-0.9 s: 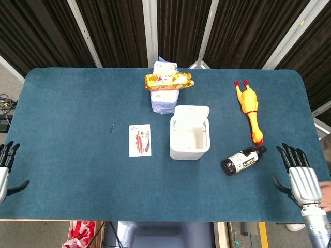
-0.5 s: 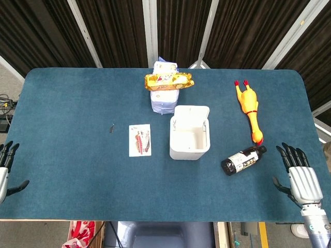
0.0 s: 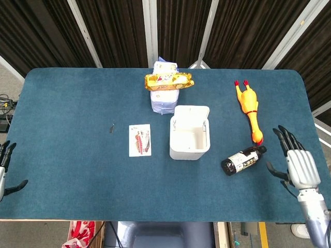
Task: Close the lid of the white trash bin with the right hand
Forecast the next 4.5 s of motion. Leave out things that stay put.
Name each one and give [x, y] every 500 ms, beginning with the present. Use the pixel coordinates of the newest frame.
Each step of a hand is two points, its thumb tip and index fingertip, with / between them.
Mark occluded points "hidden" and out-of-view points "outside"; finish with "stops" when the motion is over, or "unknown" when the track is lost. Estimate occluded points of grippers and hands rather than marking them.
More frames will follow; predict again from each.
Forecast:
right robot hand: [268, 162]/[274, 129] [252, 137]/[250, 101] [227, 131]/[222, 97] [210, 134]/[202, 108] [204, 148]/[193, 127] [203, 160]/[191, 137] [203, 166]/[192, 140] [207, 162]/[197, 135] [238, 163]/[235, 133] [268, 165]/[272, 132]

